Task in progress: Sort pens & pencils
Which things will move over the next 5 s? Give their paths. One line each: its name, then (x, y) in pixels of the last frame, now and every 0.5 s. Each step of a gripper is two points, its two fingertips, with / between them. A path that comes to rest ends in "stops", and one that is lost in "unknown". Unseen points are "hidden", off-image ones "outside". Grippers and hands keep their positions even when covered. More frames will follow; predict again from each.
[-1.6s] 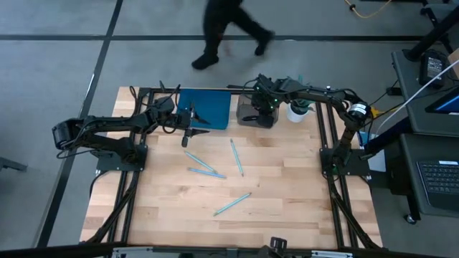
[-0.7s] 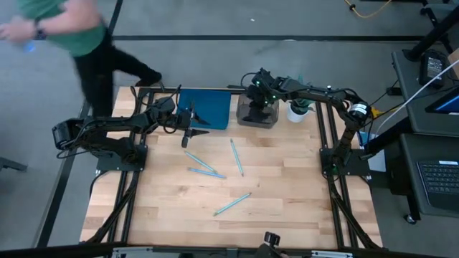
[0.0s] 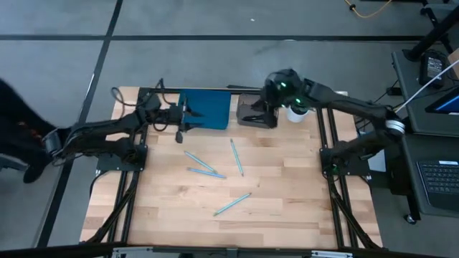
robot's left gripper: (204, 117)/(204, 124) (193, 130)/(191, 137) (191, 158)/(189, 165) (181, 181)/(177, 187) (182, 180)/(178, 187) (191, 161)/(189, 168) (203, 156)/(202, 163) (202, 156)/(201, 162) (199, 157)/(197, 163) stops
robot's right gripper: (251, 109)/(251, 107) (266, 127)/(266, 124) (269, 146)/(268, 143) (270, 156)/(270, 153) stops

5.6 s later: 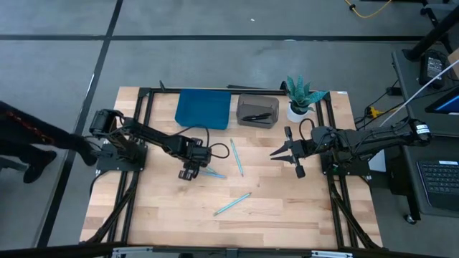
light teal pencil: (201, 163) (200, 164) (200, 164) (200, 163) (202, 159) (202, 149) (203, 138) (204, 128) (202, 122) (199, 116) (197, 110)
robot's left gripper: (196, 162)/(195, 165) (196, 163)/(196, 164) (197, 163)/(197, 164) (196, 163)/(196, 163) (199, 156)/(199, 157) (197, 148)/(197, 148) (194, 138)/(194, 139) (200, 126)/(200, 127) (202, 121)/(202, 122) (199, 116)/(199, 117) (196, 110)/(196, 111)

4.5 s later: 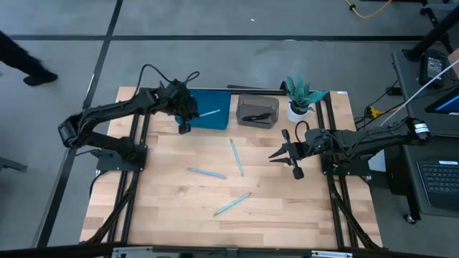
light teal pencil: (199, 116) (197, 110) (195, 104) (195, 106) (195, 109) (198, 112) (199, 114) stops
robot's left gripper: (199, 116)/(199, 117) (196, 110)/(196, 111) (195, 105)/(195, 105) (194, 107)/(194, 108) (193, 111)/(193, 111) (196, 112)/(196, 112) (196, 114)/(196, 115) (196, 112)/(196, 115) (204, 111)/(204, 114) (211, 133)/(210, 136) (211, 157)/(209, 160)

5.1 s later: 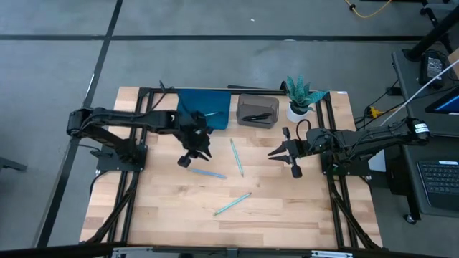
light blue pencil: (207, 173) (207, 173) (207, 173) (207, 173) (207, 173) (207, 173) (207, 173) (204, 171) (204, 167) (205, 160) (205, 148)
robot's left gripper: (211, 157)/(209, 160) (211, 165)/(210, 168) (210, 170)/(209, 173) (207, 172)/(206, 174) (204, 171)/(204, 174) (203, 172)/(203, 173) (203, 173)/(203, 173) (201, 171)/(201, 172) (200, 164)/(200, 165) (201, 156)/(200, 157) (201, 146)/(201, 147)

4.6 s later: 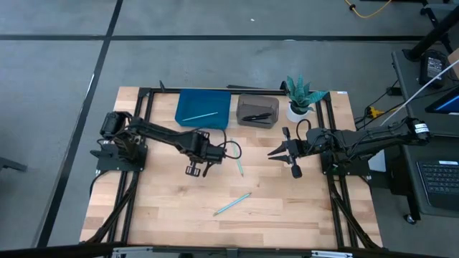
light blue pencil: (206, 158) (205, 145) (205, 132) (204, 120) (202, 113) (201, 107) (200, 106) (198, 108) (200, 112) (200, 113) (202, 105)
robot's left gripper: (200, 154)/(200, 155) (202, 144)/(202, 144) (207, 128)/(207, 129) (205, 122)/(205, 122) (205, 113)/(205, 114) (202, 106)/(203, 106) (201, 105)/(201, 106) (198, 110)/(198, 110) (198, 113)/(198, 114) stops

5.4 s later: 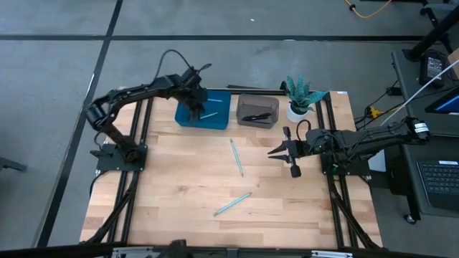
robot's left gripper: (205, 111)/(205, 113) (208, 121)/(207, 123) (205, 136)/(205, 137) (202, 143)/(202, 144) (201, 151)/(200, 152) stops
robot's right gripper: (269, 157)/(268, 154) (269, 157)/(268, 154) (257, 157)/(257, 154) (243, 157)/(243, 154) (243, 149)/(244, 145) (240, 151)/(241, 146) (236, 154)/(239, 150) (237, 159)/(240, 156) (237, 164)/(241, 161) (239, 166)/(242, 163) (248, 166)/(251, 163)

